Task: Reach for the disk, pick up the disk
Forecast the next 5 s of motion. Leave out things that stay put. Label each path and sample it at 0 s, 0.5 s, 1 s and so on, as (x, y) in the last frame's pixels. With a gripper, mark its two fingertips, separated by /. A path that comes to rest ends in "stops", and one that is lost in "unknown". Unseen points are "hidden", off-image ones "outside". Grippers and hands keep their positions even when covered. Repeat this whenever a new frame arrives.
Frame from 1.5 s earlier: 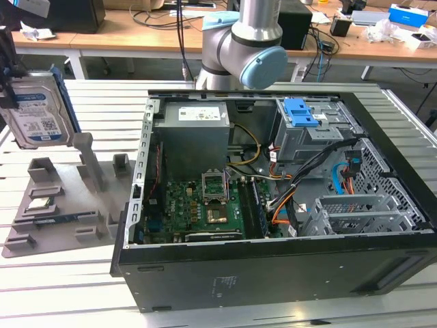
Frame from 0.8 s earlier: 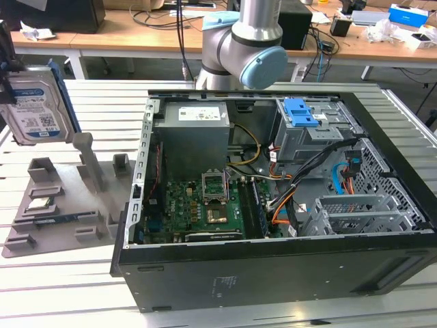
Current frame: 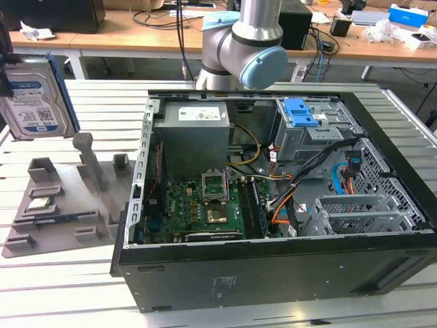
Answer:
hard disk in blue caddy: (33, 101) (32, 97) (31, 93) (29, 88) (27, 83) (25, 78) (24, 72) (21, 65) (19, 60) (17, 54) (15, 48)
black robot gripper: (5, 95)/(9, 87) (4, 91)/(7, 83) (2, 86)/(5, 79) (1, 83)/(4, 76) outside outside outside outside outside outside outside

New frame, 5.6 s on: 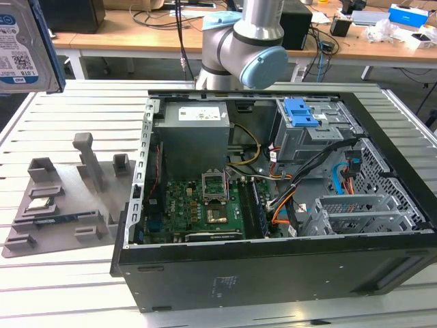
hard disk in blue caddy: (12, 42) (10, 35) (8, 29) (6, 23) (4, 19) (4, 19) (13, 19) (25, 20) (36, 20) (45, 20) (57, 21)
black robot gripper: outside outside outside outside outside outside outside outside (1, 5)/(5, 1) (9, 5)/(13, 1) (20, 6)/(24, 1)

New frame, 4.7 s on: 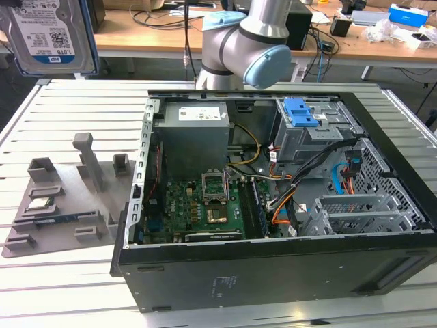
hard disk in blue caddy: (49, 20) (62, 21) (74, 21) (87, 21) (100, 22) (110, 22) (125, 22) (138, 23) (151, 23) (164, 23) (177, 23)
black robot gripper: (12, 5)/(16, 1) (25, 6)/(29, 1) (39, 6)/(43, 2) (54, 7)/(57, 2) (69, 8)/(72, 2) (81, 8)/(84, 2) (97, 8)/(100, 3) (113, 9)/(115, 3) (127, 10)/(129, 4) (142, 10)/(143, 5) (156, 11)/(157, 5)

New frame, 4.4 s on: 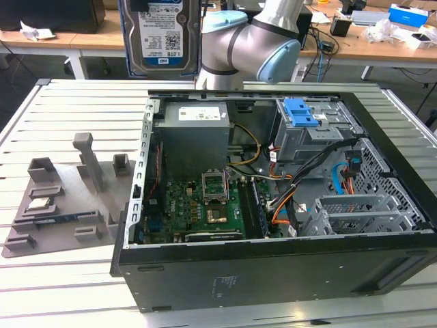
hard disk in blue caddy: (162, 23) (174, 23) (187, 24) (199, 24) (208, 24) (224, 25) (242, 25) (246, 29) (247, 34) (248, 38) (249, 44)
black robot gripper: (139, 10)/(141, 5) (153, 11)/(154, 5) (167, 11)/(168, 6) (180, 12)/(181, 6) (189, 12)/(190, 6) (207, 12)/(206, 7) (226, 13)/(226, 7) (231, 17)/(230, 11) (232, 22)/(231, 16) (232, 27)/(231, 21) (234, 33)/(234, 27)

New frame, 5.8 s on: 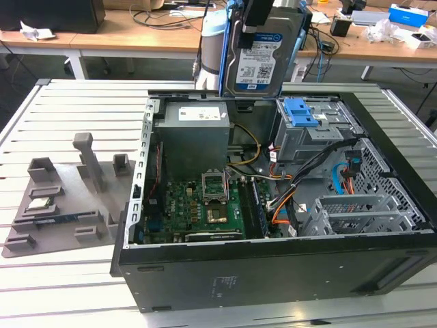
hard disk in blue caddy: (259, 55) (259, 58) (260, 60) (261, 63) (261, 65) (262, 66) (263, 68) (263, 70) (264, 72) (265, 74) (266, 76)
black robot gripper: (245, 47)/(244, 40) (246, 50)/(245, 43) (246, 53)/(246, 46) (247, 55)/(246, 48) (248, 57)/(247, 50) (248, 59)/(248, 53) (249, 61)/(249, 55) (249, 63)/(249, 56) (250, 66)/(249, 59) (251, 68)/(250, 60) (252, 70)/(251, 63)

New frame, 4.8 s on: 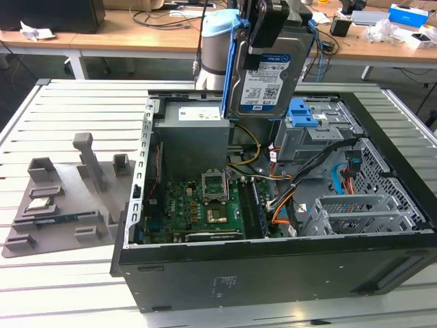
hard disk in blue caddy: (266, 75) (266, 78) (267, 80) (268, 83) (269, 85) (270, 88) (271, 91) (271, 93) (272, 96) (273, 98) (275, 102)
black robot gripper: (251, 69)/(251, 61) (252, 72)/(251, 64) (253, 74)/(252, 67) (253, 77)/(253, 69) (254, 79)/(253, 72) (255, 82)/(254, 75) (256, 85)/(255, 77) (257, 88)/(256, 80) (258, 91)/(257, 83) (259, 94)/(257, 85) (260, 97)/(258, 89)

